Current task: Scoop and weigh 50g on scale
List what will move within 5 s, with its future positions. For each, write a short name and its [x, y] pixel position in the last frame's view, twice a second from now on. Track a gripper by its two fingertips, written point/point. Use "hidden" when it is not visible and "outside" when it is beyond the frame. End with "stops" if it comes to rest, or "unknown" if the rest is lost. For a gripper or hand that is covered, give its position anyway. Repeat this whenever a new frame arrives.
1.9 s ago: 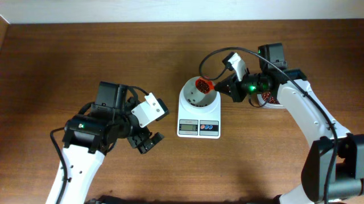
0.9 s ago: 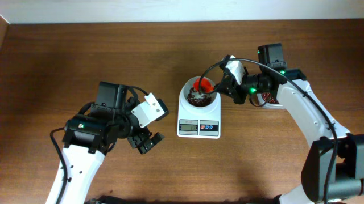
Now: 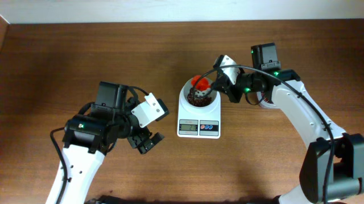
red measuring scoop: [209, 84] [220, 75] hidden hidden hidden [288, 97] [295, 94] [297, 91] [279, 84] [242, 82] [227, 82]
robot's right gripper: [212, 86]/[212, 86] [225, 78]/[225, 78] [295, 89]/[296, 89] [292, 94]/[292, 94] [286, 100]/[286, 100] [282, 98]/[282, 98] [295, 95]/[295, 95] [301, 92]/[301, 92] [300, 84]/[300, 84] [239, 84]/[239, 84] [221, 83]/[221, 83]

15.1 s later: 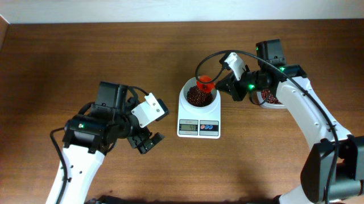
red measuring scoop: [214, 86] [214, 86] [213, 86] [213, 87] [213, 87] [214, 88] [211, 88] [210, 88] [217, 87] [269, 83] [293, 80]
robot's right gripper: [216, 86]/[216, 86] [216, 86]/[216, 86] [215, 87]/[215, 87] [215, 87]/[216, 87] [216, 87]/[216, 87] [216, 87]/[216, 87] [214, 89]/[214, 89] [213, 89]/[213, 88] [214, 88]/[214, 88] [273, 88]/[273, 88] [294, 83]/[294, 83]

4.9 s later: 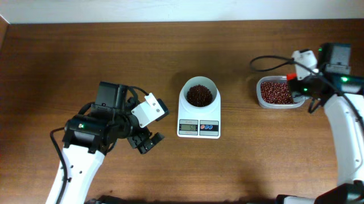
red measuring scoop: [293, 80] hidden [269, 134] [268, 138] [270, 141] [273, 138] stops
robot's right gripper: [295, 86]/[295, 86] [299, 99]/[299, 99] [253, 139]/[253, 139] [266, 140]/[268, 143] [274, 134]/[289, 153] [308, 113]/[335, 131] [292, 129]/[321, 141] [270, 160]/[307, 155] [265, 140]/[298, 126] [268, 128]/[300, 120] [268, 121]/[298, 116]

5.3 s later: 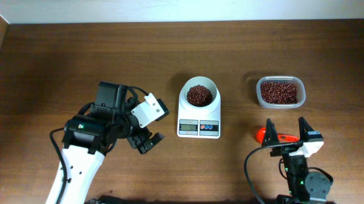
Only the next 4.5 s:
robot's left gripper: [146, 112]/[163, 138] [146, 112]/[163, 138] [146, 112]/[163, 138] [146, 112]/[163, 138] [146, 112]/[163, 138] [139, 109]/[160, 137] [106, 123]/[138, 128] [97, 125]/[128, 123] [100, 124]/[131, 124] [101, 124]/[131, 124]

